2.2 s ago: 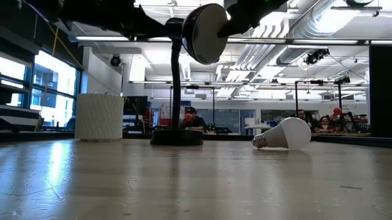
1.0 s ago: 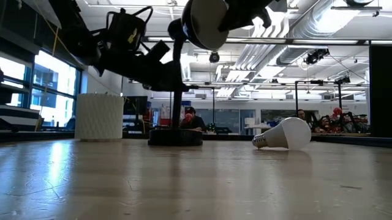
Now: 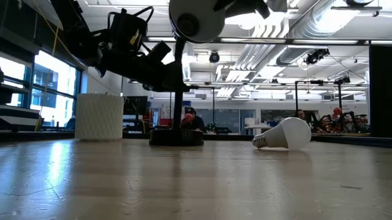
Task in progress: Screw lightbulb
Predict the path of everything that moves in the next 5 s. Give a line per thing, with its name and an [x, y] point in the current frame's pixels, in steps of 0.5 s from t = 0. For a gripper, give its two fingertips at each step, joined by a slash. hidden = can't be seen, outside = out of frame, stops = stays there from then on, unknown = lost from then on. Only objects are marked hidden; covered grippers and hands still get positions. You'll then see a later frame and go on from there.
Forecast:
black gooseneck desk lamp: [187, 64] [187, 64] [187, 64] [185, 64] [183, 63] stops
robot's left gripper: [184, 100]/[185, 100] [184, 99]/[186, 99] [185, 98]/[187, 98] [185, 98]/[187, 97] [185, 98]/[187, 98] [185, 98]/[187, 98] [185, 98]/[187, 98] [185, 98]/[187, 97] [181, 92]/[183, 92] [181, 92]/[183, 92] [176, 92]/[180, 92]
robot's right gripper: [215, 8]/[220, 16] [244, 47]/[249, 49] [214, 40]/[219, 48] [205, 21]/[207, 26] outside outside outside outside outside outside outside

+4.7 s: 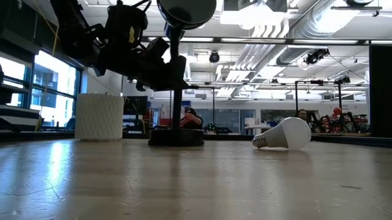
black gooseneck desk lamp: [182, 59] [181, 61] [181, 62] [181, 63] [181, 63] [181, 63] [185, 65] stops
white lightbulb: [284, 134] [284, 134] [284, 134] [284, 134] [284, 134] [284, 134] [262, 134] [252, 134] [244, 134] [238, 134] [231, 134]
robot's left gripper: [183, 91]/[185, 91] [175, 93]/[181, 93] [175, 87]/[184, 86] [155, 77]/[164, 77] [147, 84]/[152, 81] [185, 106]/[189, 103] [197, 111]/[202, 108] [187, 124]/[189, 123] [200, 113]/[203, 109] [179, 135]/[181, 133] [195, 119]/[200, 116]
robot's right gripper: outside outside [271, 1]/[266, 5] [296, 96]/[296, 95] [321, 141]/[316, 140] [307, 132]/[305, 137] [288, 130]/[285, 132] [278, 137]/[277, 138] [266, 154]/[262, 153] [266, 157]/[266, 149] [250, 141]/[246, 141]

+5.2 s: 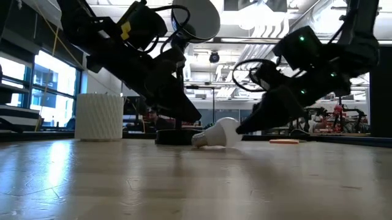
white lightbulb: [219, 134] [209, 134] [206, 134] [206, 134] [206, 134] [206, 134] [206, 134] [207, 134] [211, 129] [219, 65] [224, 4]
robot's left gripper: [195, 121]/[200, 118] [196, 124]/[200, 122] [186, 119]/[187, 118] [179, 134]/[179, 136] [174, 134]/[174, 138] [175, 132]/[177, 134] [179, 138]/[181, 139] [184, 141]/[187, 143] [178, 141]/[181, 142] [158, 107]/[163, 107] [159, 98]/[163, 99]
robot's right gripper: [234, 132]/[232, 132] [214, 145]/[212, 144] [211, 144]/[210, 143] [209, 140]/[210, 141] [208, 137]/[210, 139] [206, 133]/[208, 136] [205, 130]/[206, 134] [200, 143]/[201, 144] [202, 142]/[204, 143] [213, 75]/[219, 79] [209, 6]/[219, 13]

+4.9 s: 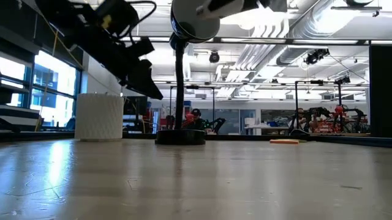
white lightbulb: [225, 3] [217, 12] [213, 15] [235, 6] [247, 0] [246, 0] [246, 0] [246, 0] [244, 0] [238, 0] hidden
robot's left gripper: [157, 97]/[162, 98] [172, 80]/[175, 81] [186, 76]/[189, 74] [170, 79]/[173, 78] outside outside outside outside outside outside outside
robot's right gripper: [210, 10]/[219, 17] [206, 20]/[217, 25] [202, 24]/[212, 28] [230, 8]/[235, 13] outside outside outside outside outside outside outside

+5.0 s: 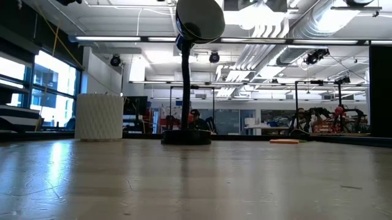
white lightbulb: hidden hidden hidden hidden hidden hidden [225, 0] [217, 2] [208, 7] [206, 11] [210, 11]
robot's left gripper: outside outside outside outside outside outside [155, 56]/[159, 57] [170, 55]/[171, 53] [176, 53]/[175, 49] [183, 48]/[181, 42] [186, 46]/[184, 39]
robot's right gripper: outside outside outside outside outside outside outside [210, 13]/[223, 8] [198, 23]/[208, 11] [199, 31]/[208, 18] [199, 31]/[210, 19]

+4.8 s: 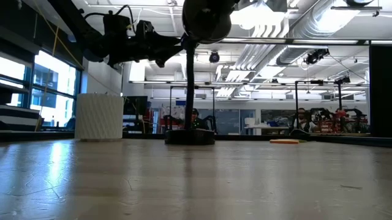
black gooseneck desk lamp: [198, 68] [202, 66] [207, 63] [210, 65] [213, 65] stops
white lightbulb: [208, 12] [214, 9] [224, 8] [228, 11] stops
robot's left gripper: [185, 47]/[182, 40] [190, 43]/[188, 37] [191, 36]/[189, 29] [195, 36]/[193, 32] [195, 41]/[194, 39] [198, 42]/[197, 41] [200, 43]/[199, 43] [199, 45]/[199, 44] [199, 45]/[200, 44] [199, 45]/[199, 43] [195, 48]/[196, 46]
robot's right gripper: [199, 32]/[208, 19] [202, 22]/[215, 13] [207, 17]/[223, 19] [211, 18]/[226, 26] [206, 18]/[223, 33] [205, 17]/[220, 35] [204, 20]/[221, 37] [217, 16]/[234, 30] [232, 21]/[242, 23] [242, 14]/[240, 1] [232, 13]/outside

